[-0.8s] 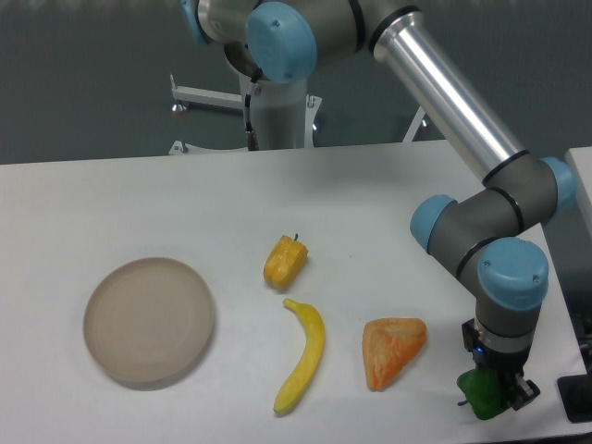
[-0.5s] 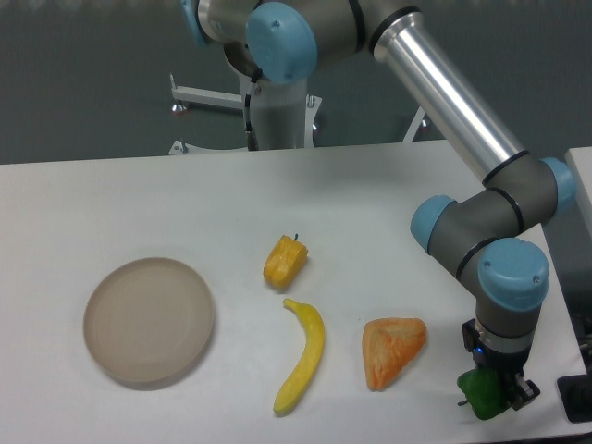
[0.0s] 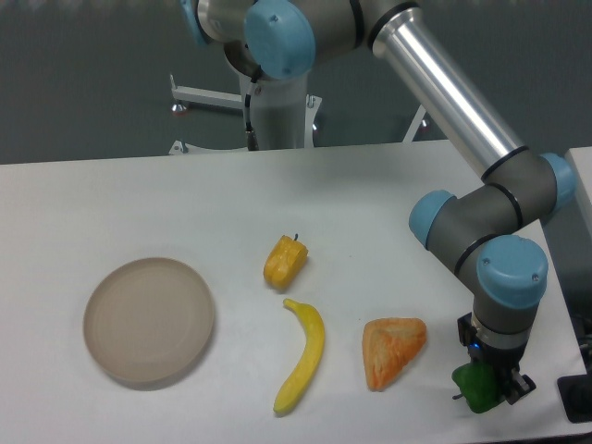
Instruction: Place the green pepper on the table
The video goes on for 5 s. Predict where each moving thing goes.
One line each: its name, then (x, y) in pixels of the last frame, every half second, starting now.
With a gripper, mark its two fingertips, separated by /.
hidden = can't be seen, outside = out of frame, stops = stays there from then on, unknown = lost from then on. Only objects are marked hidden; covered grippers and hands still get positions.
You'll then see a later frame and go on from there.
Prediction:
green pepper: (478, 386) (457, 356) (434, 301) (411, 246) (409, 240) (408, 234) (404, 233) (399, 234) stops
gripper: (499, 393)/(483, 374) (475, 366)/(460, 347) (440, 302)/(426, 284) (424, 250)/(413, 233) (433, 239)/(423, 222) (421, 239)/(410, 223) (416, 239)/(405, 223) (410, 240)/(400, 224) (410, 240)/(399, 225) (409, 242)/(398, 225) (413, 245)/(397, 221)

